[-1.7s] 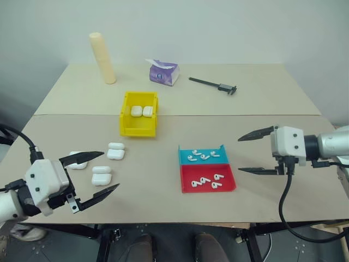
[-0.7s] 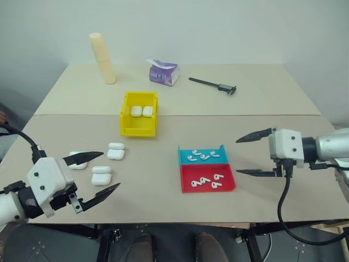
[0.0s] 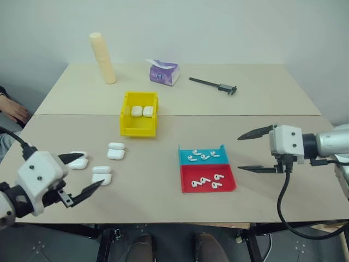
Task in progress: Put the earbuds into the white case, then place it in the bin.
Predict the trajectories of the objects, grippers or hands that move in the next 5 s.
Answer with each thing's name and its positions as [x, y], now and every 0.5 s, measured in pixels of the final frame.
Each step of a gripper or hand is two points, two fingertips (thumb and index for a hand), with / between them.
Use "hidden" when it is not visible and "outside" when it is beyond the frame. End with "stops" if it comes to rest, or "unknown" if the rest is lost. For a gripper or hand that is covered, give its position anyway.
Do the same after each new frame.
white earbud charging case: [79, 160] [79, 160] [79, 160] [79, 160] [79, 160] [79, 160] [79, 160] [80, 153] [89, 140] [121, 150] [153, 161]
left gripper: [85, 154]/[105, 179] [81, 155]/[94, 171] [77, 155]/[83, 163] [80, 152]/[84, 156] [82, 154]/[89, 160] [82, 154]/[91, 163] [81, 155]/[91, 165] [81, 151]/[90, 160] [88, 141]/[99, 149] [119, 148]/[132, 160] [150, 155]/[165, 171]
right gripper: [237, 139]/[237, 167] [234, 140]/[234, 168] [231, 141]/[232, 168] [228, 143]/[229, 170] [228, 145]/[228, 172] [228, 145]/[228, 172] [229, 145]/[228, 171] [229, 145]/[229, 171] [232, 145]/[231, 170] [231, 158]/[229, 179] [230, 172]/[228, 188]
human hand: [16, 122]/[26, 123] [20, 118]/[30, 118] [24, 114]/[34, 114] [24, 107]/[34, 108] [19, 107]/[28, 106] [9, 107]/[17, 104] [3, 107]/[9, 104] [2, 108]/[7, 108] [1, 109]/[5, 110] stops

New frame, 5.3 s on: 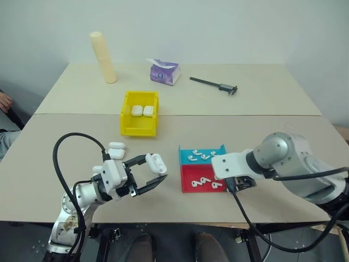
white earbud charging case: [156, 164] [156, 165] [156, 168] [155, 169] [156, 169] [156, 169] [162, 160] [171, 153] stops
white earbud: [216, 185] [216, 185] hidden hidden hidden hidden [205, 135] [197, 121] [180, 134] [178, 141] [177, 148]
left gripper: [153, 156]/[168, 174] [153, 158]/[167, 175] [153, 161]/[167, 178] [153, 162]/[166, 179] [153, 162]/[167, 180] [153, 161]/[167, 180] [159, 150]/[174, 174] [171, 140]/[181, 172] stops
right gripper: [225, 177]/[224, 191] [219, 180]/[219, 190] [217, 181]/[217, 189] [216, 181]/[216, 187] [214, 180]/[214, 185] [212, 178]/[212, 183] [204, 130]/[203, 138] [193, 115]/[192, 127] [177, 127]/[176, 140] [175, 133]/[176, 150] [174, 139]/[176, 159]

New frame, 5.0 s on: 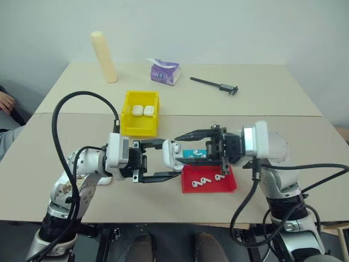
white earbud charging case: [173, 155] [163, 167] [166, 175] [166, 177] [165, 177] [164, 178] [164, 178] [165, 176] [169, 167] [178, 151] [183, 146]
white earbud: [177, 148] [166, 160] [167, 169] [168, 171] [167, 171] [166, 172] [166, 172] [167, 170] [172, 161] [182, 145] [187, 140]
white earbud: hidden [214, 154] [214, 154] [214, 154] hidden hidden hidden hidden [208, 138] [211, 122] [197, 136]
left gripper: [172, 142]/[183, 173] [162, 155]/[171, 182] [165, 164]/[172, 188] [166, 166]/[173, 189] [165, 166]/[172, 190] [164, 166]/[171, 190] [164, 166]/[171, 190] [165, 165]/[171, 188] [169, 155]/[176, 181] [179, 139]/[187, 168] [184, 134]/[192, 164]
right gripper: [174, 139]/[176, 159] [191, 125]/[192, 142] [213, 141]/[214, 153] [213, 146]/[214, 157] [212, 149]/[214, 157] [212, 151]/[213, 157] [212, 152]/[213, 157] [210, 148]/[211, 153] [208, 135]/[207, 142] [210, 117]/[206, 127] [197, 132]/[192, 142]
human hand: [4, 111]/[10, 114] [3, 111]/[8, 114] [4, 110]/[9, 113] [7, 109]/[16, 108] [5, 111]/[14, 110] [3, 114]/[11, 112] outside outside outside outside outside

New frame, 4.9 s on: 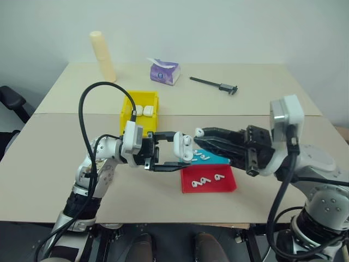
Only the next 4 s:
white earbud charging case: [183, 146] [184, 145] [185, 146] [188, 146] [197, 148] [200, 146] [196, 142] [169, 126] [143, 111]
white earbud: [187, 141] [188, 139] [189, 139] [191, 140] [200, 142] hidden hidden hidden hidden
white earbud: [198, 134] [189, 145] [189, 147] [192, 152] [201, 153] hidden hidden hidden hidden
left gripper: [184, 135]/[192, 164] [185, 133]/[194, 163] [185, 134]/[194, 163] [188, 134]/[196, 162] [199, 137]/[203, 162] [201, 137]/[205, 160] [197, 131]/[202, 153] [167, 118]/[177, 127] [136, 104]/[152, 102]
right gripper: [198, 129]/[194, 139] [191, 140]/[185, 151] [191, 142]/[185, 154] [194, 139]/[190, 159] [195, 127]/[195, 130] [192, 137]/[192, 139] [194, 140]/[193, 142] [202, 134]/[202, 136] [210, 127]/[210, 129]
human hand: outside outside [11, 92]/[17, 92] [27, 105]/[35, 107] [28, 106]/[37, 109] [29, 105]/[37, 109] [29, 105]/[37, 108] [30, 105]/[38, 107] [32, 104]/[39, 106]

